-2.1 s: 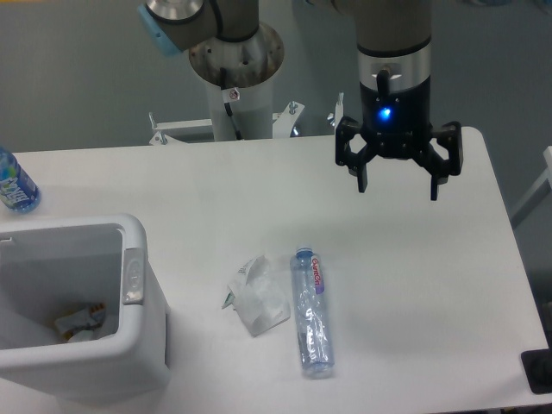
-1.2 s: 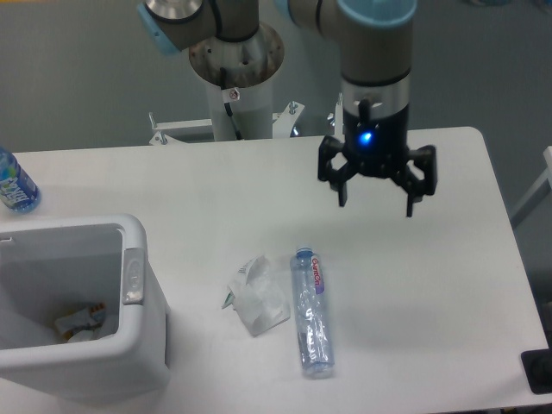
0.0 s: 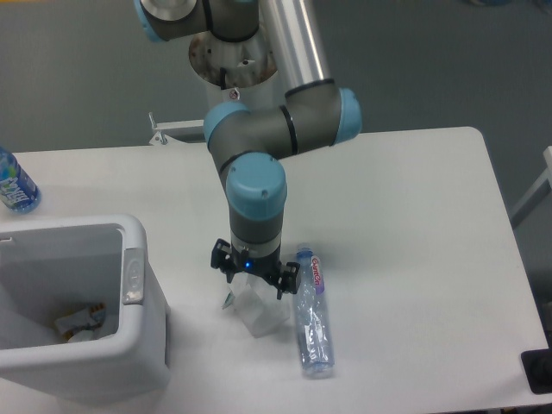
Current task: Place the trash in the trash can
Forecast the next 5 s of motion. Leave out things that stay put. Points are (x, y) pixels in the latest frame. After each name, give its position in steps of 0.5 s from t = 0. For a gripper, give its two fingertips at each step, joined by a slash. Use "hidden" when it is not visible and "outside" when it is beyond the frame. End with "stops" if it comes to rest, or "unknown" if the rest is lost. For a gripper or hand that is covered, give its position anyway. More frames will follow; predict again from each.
crumpled white plastic wrapper: (258, 296) (258, 296) (259, 298) (266, 301) (273, 303) (301, 283) (286, 272) (189, 275) (120, 287) (66, 299) (81, 311)
gripper: (279, 294)/(233, 279) (279, 303)/(234, 290) (265, 306)/(250, 303) (257, 307)/(257, 307) (252, 298)/(252, 298) (293, 261)/(293, 261) (293, 245)/(293, 245) (185, 251)/(185, 251) (65, 263)/(65, 263) (69, 286)/(5, 261) (120, 286)/(42, 260)

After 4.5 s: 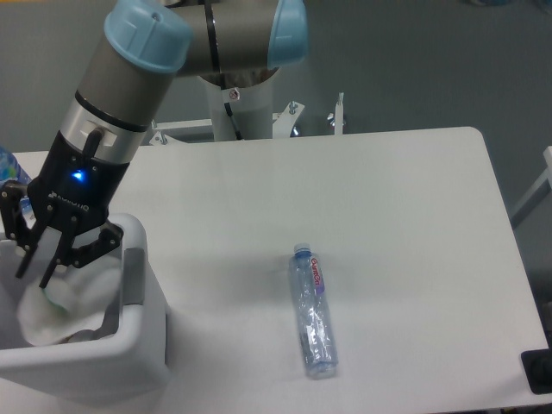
crumpled white plastic wrapper: (66, 299) (81, 311) (96, 323) stops
gripper: (69, 286)/(5, 261) (120, 286)/(42, 260) (299, 294)/(229, 296) (365, 333)/(307, 341) (363, 347)/(310, 353) (346, 348)/(297, 351) (341, 348)/(292, 350) (347, 346)/(299, 348) (343, 345)/(306, 348) stops

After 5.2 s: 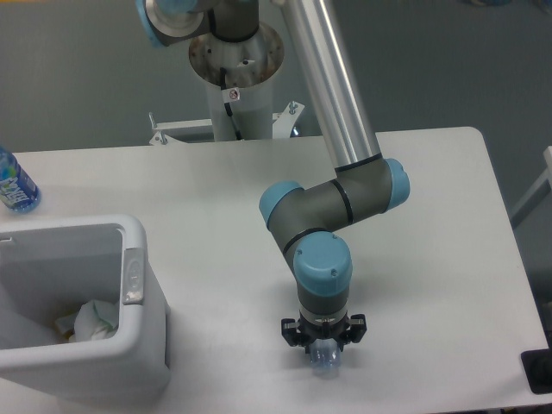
clear empty plastic bottle: (316, 310) (316, 308) (318, 305) (336, 314) (357, 320) (292, 309) (165, 294) (52, 304) (41, 317) (108, 310) (108, 323)
gripper: (341, 346)/(308, 347) (340, 346)/(311, 348) (341, 345)/(311, 346) (361, 351)/(326, 353) (404, 366)/(363, 372) (375, 335)/(329, 340) (204, 328)/(150, 326) (79, 337)/(23, 329) (59, 358)/(1, 348) (85, 345)/outside (252, 307)/(166, 312)

